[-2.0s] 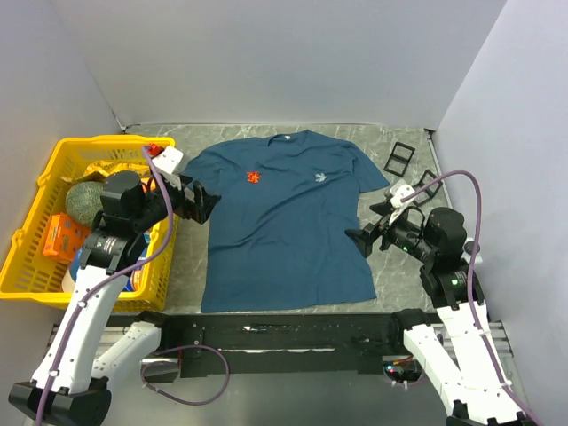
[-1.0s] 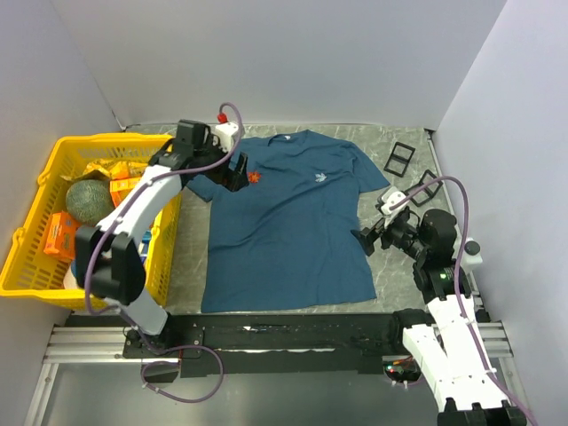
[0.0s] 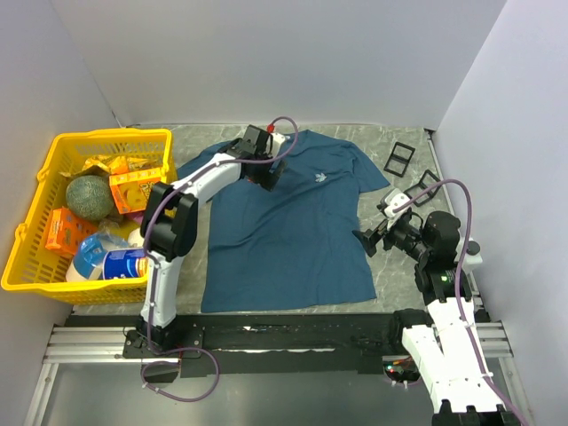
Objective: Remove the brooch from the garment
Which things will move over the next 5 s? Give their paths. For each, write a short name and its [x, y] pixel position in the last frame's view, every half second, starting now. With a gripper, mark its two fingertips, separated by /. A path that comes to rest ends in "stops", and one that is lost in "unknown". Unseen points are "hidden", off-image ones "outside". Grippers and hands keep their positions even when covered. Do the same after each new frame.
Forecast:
red leaf brooch: [254, 177] [254, 177] [254, 177] [255, 178] [258, 180] [259, 180] [258, 181] [261, 181] [264, 182] hidden hidden
robot's left gripper: [249, 172]/[271, 186] [246, 174]/[267, 184] [244, 174]/[264, 183] [250, 176]/[260, 180] [253, 177]/[259, 180] [253, 177]/[262, 181] [254, 175]/[264, 179] [257, 177]/[261, 178] [260, 179]/[263, 180] [259, 182]/[268, 185] [257, 182]/[270, 188]

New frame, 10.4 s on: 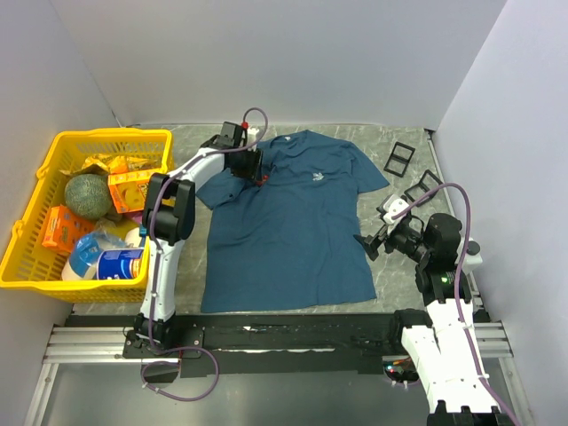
red leaf brooch: [262, 179] [264, 179] [266, 179] [267, 179] [267, 179] [269, 180] [273, 179] [276, 179] [279, 184] [280, 193] [280, 199]
blue t-shirt: [289, 222] [290, 222] [290, 222] [290, 222] [290, 222] [290, 222] [291, 223] [292, 227] [292, 232] [292, 237] [293, 238]
robot's left gripper: [250, 178]/[262, 180] [255, 179]/[266, 183] [256, 179]/[266, 182] [265, 176]/[269, 177] [265, 176]/[269, 177] [269, 178]/[269, 178] [271, 179]/[271, 179] [272, 177]/[272, 177] [277, 178]/[277, 178] [276, 190]/[276, 190] [276, 195]/[276, 195]
robot's right gripper: [354, 234]/[375, 209] [354, 234]/[375, 209] [354, 234]/[375, 209] [354, 234]/[375, 210] [353, 235]/[374, 211] [353, 235]/[374, 211] [353, 236]/[373, 212] [335, 234]/[351, 208] [319, 208]/[332, 191] [300, 199]/[307, 189] [291, 206]/[297, 200]

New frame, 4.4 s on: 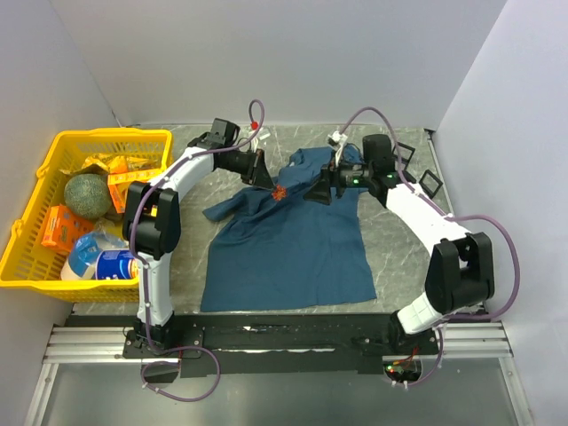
robot's left gripper: [276, 189]/[276, 189] [276, 194]/[276, 194] [278, 197]/[278, 197] [279, 197]/[279, 197] [277, 197]/[278, 197] [265, 179]/[276, 190] [265, 193]/[274, 217] [273, 186]/[281, 214] [280, 189]/[286, 216] [278, 196]/[282, 222] [279, 198]/[282, 218]
robot's right gripper: [303, 196]/[310, 185] [293, 206]/[300, 200] [284, 207]/[290, 201] [281, 207]/[286, 202] [282, 208]/[282, 208] stops

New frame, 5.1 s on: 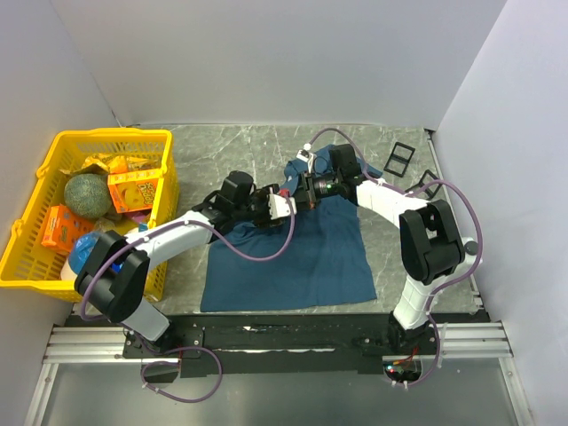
red leaf brooch: hidden hidden hidden [278, 204] [278, 214] [276, 217] hidden hidden hidden hidden [289, 203]
robot's left gripper: [279, 198]/[282, 216] [280, 199]/[282, 212] [282, 213]/[283, 226] [278, 202]/[278, 215] [278, 215]/[276, 226] [277, 221]/[274, 230] [277, 222]/[274, 231] [277, 225]/[274, 233] [277, 226]/[275, 234] [280, 218]/[275, 235] [269, 198]/[269, 222]
robot's right gripper: [283, 211]/[283, 211] [283, 210]/[283, 210] [285, 208]/[291, 202] [303, 214]/[311, 196] [298, 215]/[303, 193] [292, 222]/[293, 208] [285, 229]/[285, 219] [279, 225]/[280, 218] [277, 223]/[277, 221] [275, 221]/[275, 221] [283, 212]/[283, 212]

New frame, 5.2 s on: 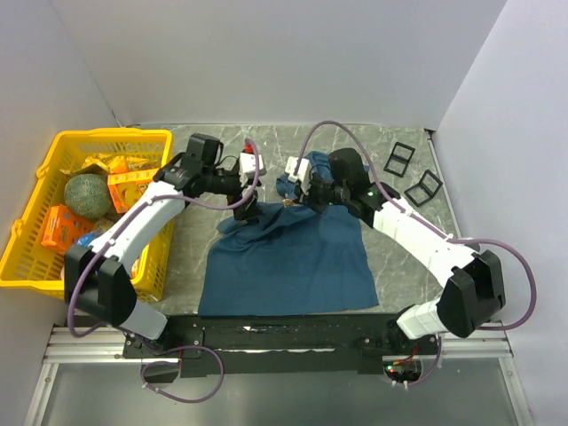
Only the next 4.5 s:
red leaf brooch: [289, 203] [291, 217] [297, 217] [297, 219] [298, 222] [301, 222] [303, 221] stops
robot's left gripper: [261, 185]/[266, 213] [249, 181]/[262, 206] [243, 177]/[257, 205] [269, 182]/[279, 212] [282, 183]/[290, 214] [285, 187]/[291, 218] [297, 193]/[300, 223] [300, 204]/[301, 233] [307, 214]/[308, 239] [308, 219]/[308, 234]
robot's right gripper: [293, 201]/[293, 201] [295, 218]/[295, 218] [302, 214]/[302, 214] [303, 215]/[303, 215] [302, 223]/[302, 223] [307, 218]/[307, 218] stops

